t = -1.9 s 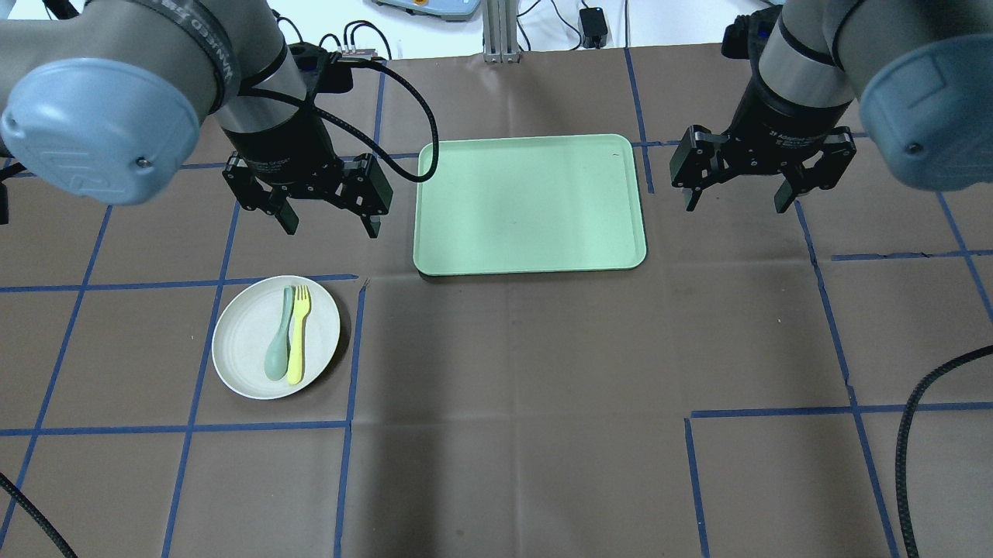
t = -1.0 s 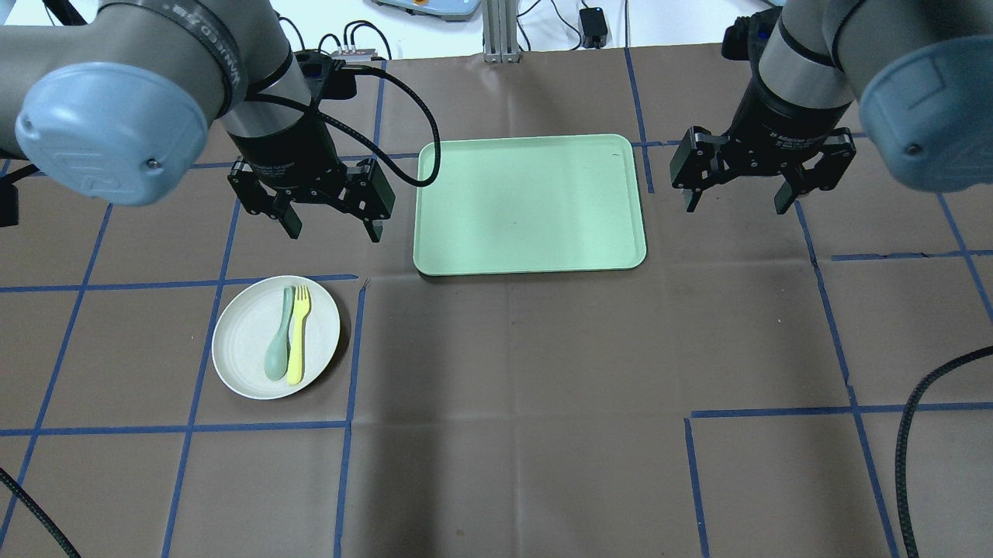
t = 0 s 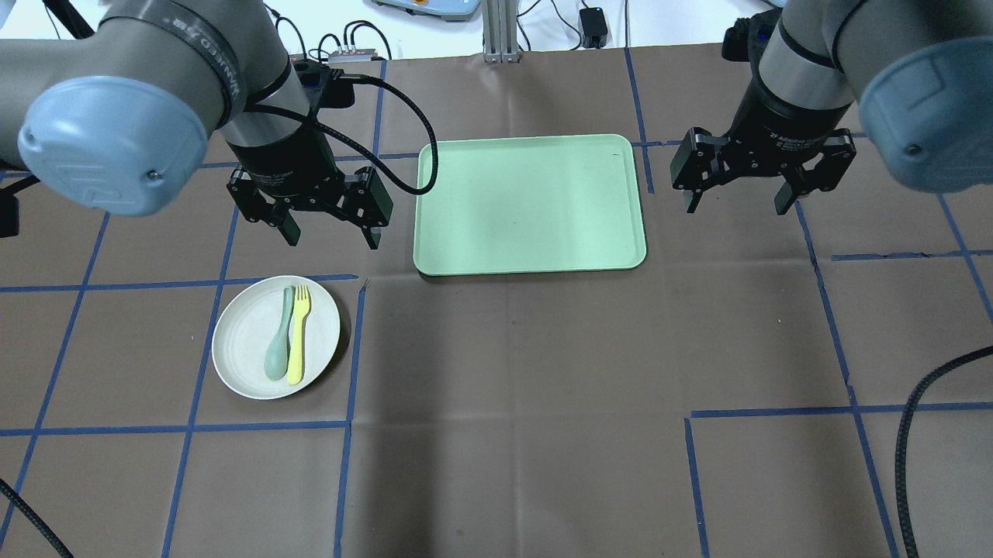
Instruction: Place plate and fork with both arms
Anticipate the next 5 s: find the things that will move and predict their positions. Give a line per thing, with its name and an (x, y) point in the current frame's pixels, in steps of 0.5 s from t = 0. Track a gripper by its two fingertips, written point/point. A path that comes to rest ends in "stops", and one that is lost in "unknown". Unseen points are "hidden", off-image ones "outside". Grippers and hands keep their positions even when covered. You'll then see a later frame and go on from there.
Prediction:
robot's left gripper: (299, 240)/(372, 242) (298, 240)/(372, 242) (293, 241)/(365, 245) (225, 282)/(292, 280) (169, 335)/(228, 327) (160, 352)/(213, 343) (180, 353)/(224, 345) (199, 355)/(229, 348) (209, 354)/(227, 351) (216, 351)/(227, 349) (228, 336)/(230, 336)

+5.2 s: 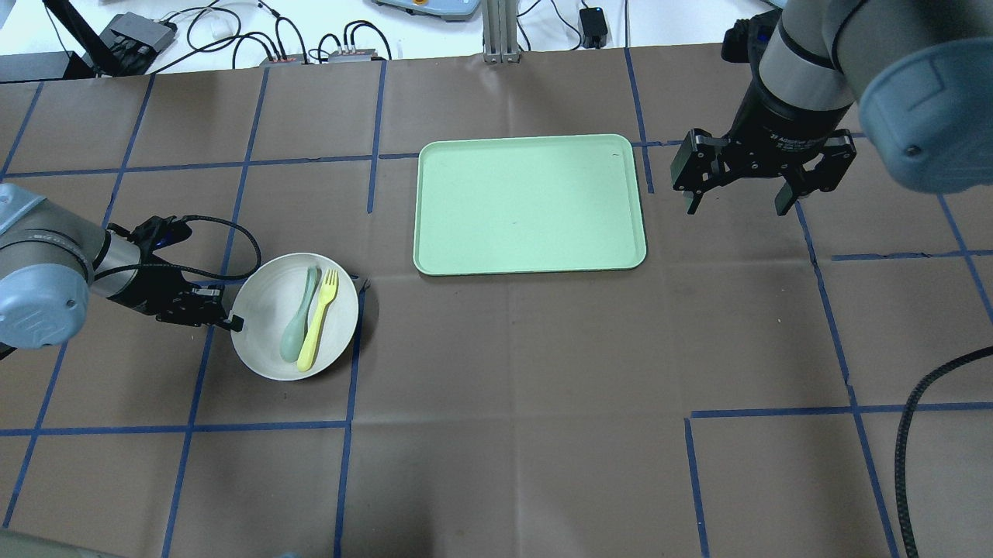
white round plate: (295, 316) (367, 281) (456, 239) (489, 223) (517, 209) stops
yellow plastic fork: (318, 321) (388, 284) (473, 242) (504, 228) (531, 215) stops
pale green spoon: (299, 319) (369, 282) (453, 242) (485, 227) (512, 213) stops
robot's left gripper: (240, 325)/(241, 324) (307, 290)/(309, 290) (401, 239)/(402, 239) (453, 219)/(455, 218) (458, 206)/(460, 206) (457, 205)/(459, 205) (436, 202)/(468, 200) (386, 184)/(439, 187) (311, 201)/(377, 209) (229, 259)/(306, 261) (221, 264)/(299, 266)
robot's right gripper: (693, 206)/(775, 208) (693, 207)/(775, 208) (693, 207)/(776, 208) (693, 207)/(775, 209) (693, 208)/(775, 209) (693, 208)/(775, 209) (693, 208)/(775, 210) (693, 207)/(775, 209) (690, 196)/(772, 200) (651, 168)/(727, 176) (563, 138)/(629, 146)

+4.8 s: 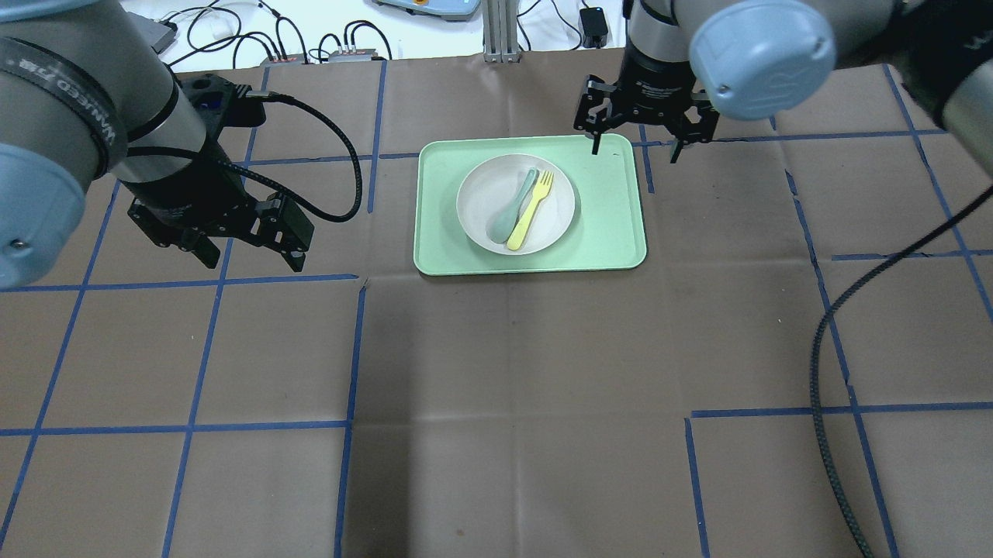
yellow plastic fork: (529, 211) (529, 211) (529, 211) (529, 211) (529, 211) (529, 211) (530, 211) (531, 211) (530, 204) (534, 191) (564, 185)
robot's right gripper: (598, 148)/(669, 156) (536, 133)/(596, 142) (526, 152)/(575, 159) (516, 179)/(548, 183) (521, 197)/(549, 201) (523, 207)/(551, 210) (524, 209)/(552, 213) (527, 210)/(547, 213) (532, 207)/(541, 208) (533, 188)/(542, 190) (573, 176)/(582, 177)

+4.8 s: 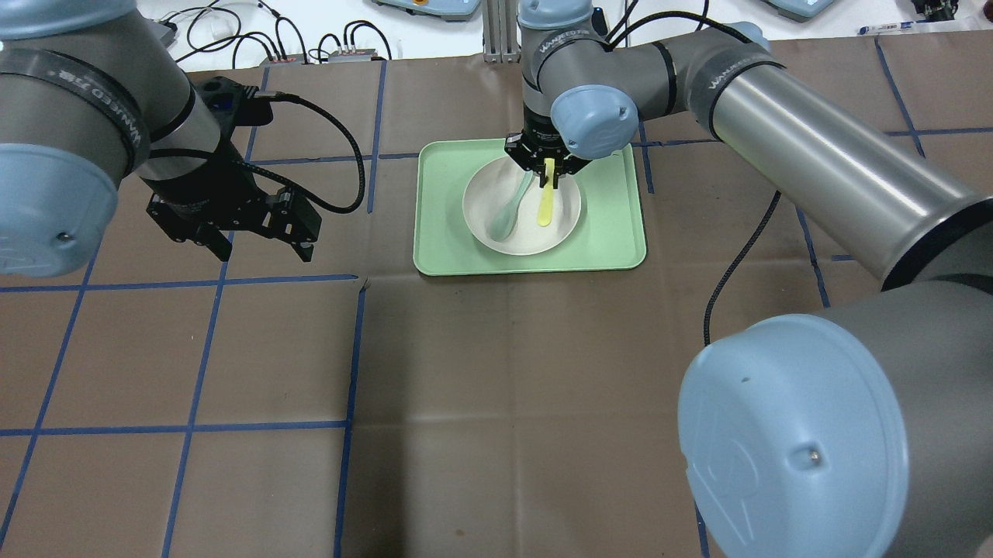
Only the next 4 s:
yellow plastic fork: (548, 184) (587, 187) (623, 190) (614, 195) stops
robot's right gripper: (548, 182)/(558, 183) (614, 177)/(623, 177) (618, 192)/(627, 192) (602, 196)/(611, 196) (594, 178)/(636, 178) (624, 155)/(689, 154) (687, 177)/(765, 176) (696, 208)/(780, 210) (696, 205)/(779, 207)

